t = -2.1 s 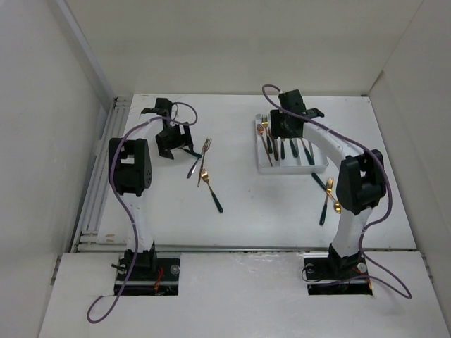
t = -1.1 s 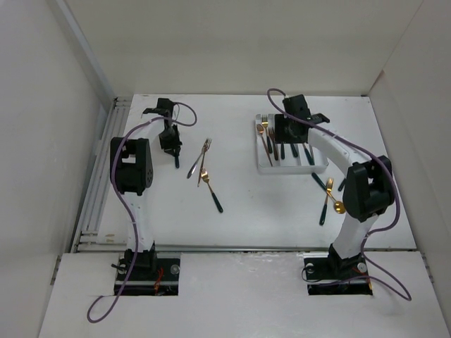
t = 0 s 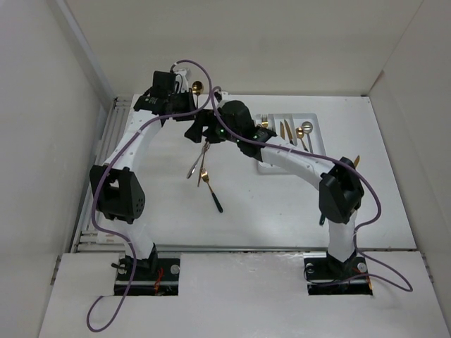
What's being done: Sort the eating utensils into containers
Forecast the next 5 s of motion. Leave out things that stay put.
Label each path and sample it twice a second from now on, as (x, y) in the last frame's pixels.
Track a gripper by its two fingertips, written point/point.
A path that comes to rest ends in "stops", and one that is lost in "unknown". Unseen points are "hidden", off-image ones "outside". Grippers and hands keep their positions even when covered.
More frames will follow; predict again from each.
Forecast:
gold spoon with green handle: (197, 108) (198, 110) (211, 111) (233, 111) (290, 115) (308, 135) (307, 146) stops
silver fork: (199, 158) (199, 158) (199, 158) (199, 158) (199, 158) (199, 158) (199, 158) (200, 158) (199, 157) (197, 150) (202, 130)
robot's left gripper: (196, 116)/(199, 116) (200, 119)/(203, 119) (201, 125)/(203, 124) (187, 124)/(211, 123) (179, 138)/(197, 140) (183, 156)/(195, 159) (191, 159)/(202, 163) (192, 160)/(201, 163) (202, 161)/(203, 161) (191, 146)/(192, 146) (191, 132)/(192, 133)
robot's right gripper: (185, 134)/(201, 133) (188, 136)/(199, 136) (195, 135)/(197, 135) (228, 130)/(230, 131) (307, 135)/(310, 135) (307, 148)/(310, 149) (302, 148)/(315, 149) (304, 135)/(318, 136) (304, 139)/(318, 139) (296, 138)/(310, 137) (295, 137)/(309, 137)

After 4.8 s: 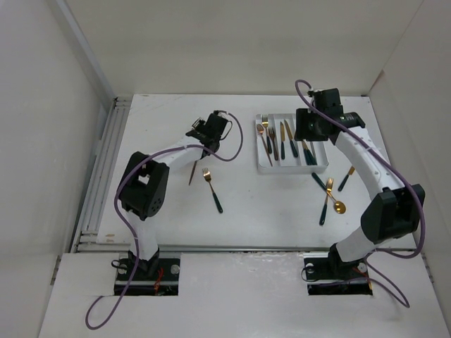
silver fork: (198, 138) (212, 117) (255, 117) (265, 137) stops
gold knife with green handle: (349, 173) (349, 173) (349, 173) (349, 173) (349, 173) (349, 173) (349, 173) (350, 173) (345, 166) (295, 122) (282, 134)
robot's left gripper: (186, 139)/(187, 140) (211, 113)/(212, 113) (259, 120)/(260, 120) (266, 139)/(267, 139) (264, 138)/(273, 135) (261, 122)/(272, 120) (204, 84)/(217, 81) (172, 91)/(185, 88) (171, 91)/(184, 88) (148, 93)/(172, 88) (143, 111)/(169, 111)
robot's right gripper: (296, 137)/(310, 137) (293, 139)/(307, 140) (295, 137)/(307, 140) (296, 142)/(309, 145) (297, 142)/(313, 146) (325, 157)/(342, 167) (338, 173)/(351, 183) (343, 180)/(352, 186) (355, 181)/(355, 181) (297, 128)/(298, 127) (283, 144)/(284, 144)

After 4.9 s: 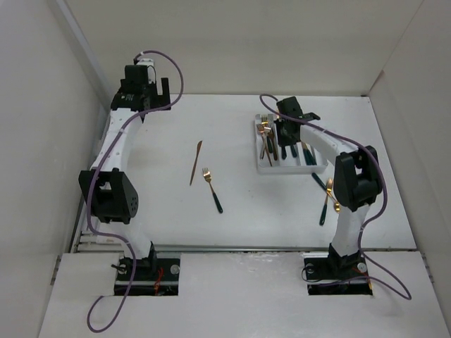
copper knife: (196, 163) (196, 163) (194, 163) (193, 163) (193, 163) (190, 165) (188, 167) (194, 150) (205, 123) (207, 123) (209, 123)
robot's left gripper: (140, 105)/(166, 104) (160, 137)/(184, 140) (178, 154)/(197, 159) (188, 158)/(198, 162) (190, 160)/(194, 161) (188, 165)/(191, 166) (188, 168)/(189, 169) (196, 135)/(197, 136) (205, 124)/(206, 124) (208, 126)/(209, 126) (209, 125)/(211, 125)
robot's right gripper: (283, 144)/(284, 144) (287, 145)/(288, 145) (285, 145)/(296, 144) (288, 128)/(302, 127) (291, 123)/(305, 122) (291, 122)/(306, 122) (291, 123)/(305, 122) (239, 142)/(257, 139) (203, 135)/(214, 136) (200, 134)/(209, 136) (203, 137)/(203, 137)

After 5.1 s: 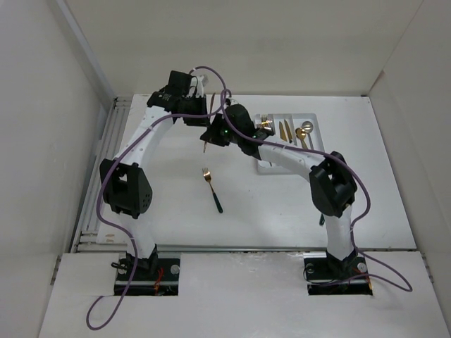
copper knife: (209, 123) (272, 112) (285, 139) (284, 143) stops
gold spoon with green handle: hidden (328, 193) (328, 193) (328, 193) (328, 193) (328, 193) (328, 193) (322, 193) (296, 193) (272, 175) (264, 148)
gold fork with green handle: (326, 201) (326, 201) (326, 201) (326, 201) (326, 201) (326, 201) (326, 201) (325, 201) (316, 200) stops
robot's left gripper: (209, 125)/(211, 125) (190, 119)/(208, 119) (184, 122)/(202, 123) (184, 123)/(202, 124) (184, 123)/(203, 124) (183, 121)/(202, 121) (182, 121)/(201, 121) (181, 121)/(200, 121) (181, 121)/(199, 121) (186, 117)/(197, 121) (189, 81)/(197, 97)
robot's right gripper: (203, 137)/(203, 137) (267, 132)/(268, 132) (292, 147)/(293, 147) (288, 147)/(299, 147) (325, 159)/(337, 164) (323, 184)/(335, 190) (312, 178)/(325, 180) (312, 180)/(318, 180) (292, 183)/(295, 183) (267, 164)/(269, 163) (260, 131)/(261, 131)

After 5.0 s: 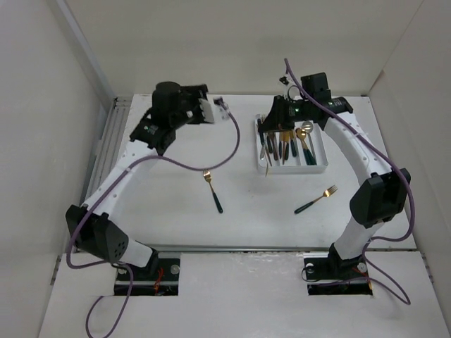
gold spoon with green handle: (264, 147) (260, 155) (264, 165) (260, 172) (255, 175) (253, 176) (254, 175) (260, 166) (266, 143) (263, 118) (263, 107)
robot's left gripper: (200, 88)/(204, 104) (248, 130)/(242, 139) (251, 135)/(246, 141) (250, 142)/(246, 146) (249, 143)/(247, 146) (249, 143)/(246, 147) (247, 146)/(245, 147) (245, 141)/(244, 144) (247, 135)/(248, 139) (252, 138)/(255, 140) (252, 138)/(254, 140)
robot's right gripper: (259, 130)/(260, 130) (255, 136)/(257, 137) (255, 147)/(256, 147) (252, 152)/(253, 152) (248, 155)/(250, 155) (246, 156)/(247, 156) (244, 157)/(245, 157) (250, 147)/(258, 146) (301, 111)/(320, 111) (270, 139)/(284, 139) (252, 127)/(264, 126)

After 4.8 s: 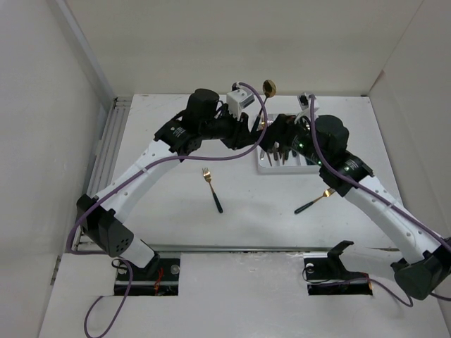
gold spoon with green handle: (262, 107) (263, 107) (264, 108) (280, 107) (305, 122) (311, 137) (311, 143) stops
gold fork with green handle: (316, 200) (316, 200) (316, 200) (316, 200) (316, 200) (316, 200) (316, 200) (316, 200) (316, 200) (321, 192) (296, 155)
robot's left gripper: (253, 138)/(255, 140) (252, 138)/(254, 140) (250, 139)/(253, 141) (237, 128)/(257, 142) (212, 127)/(237, 139) (205, 132)/(230, 144) (203, 132)/(228, 145) (197, 138)/(222, 151) (191, 138)/(217, 150) (188, 136)/(215, 148) (180, 139)/(208, 147)
robot's right gripper: (252, 133)/(265, 131) (250, 120)/(258, 120) (249, 120)/(250, 120) (268, 119)/(270, 119) (304, 129)/(306, 129) (309, 142)/(312, 142) (310, 143)/(328, 147) (307, 186)/(320, 200) (305, 201)/(312, 212) (307, 205)/(308, 205) (302, 132)/(303, 132)

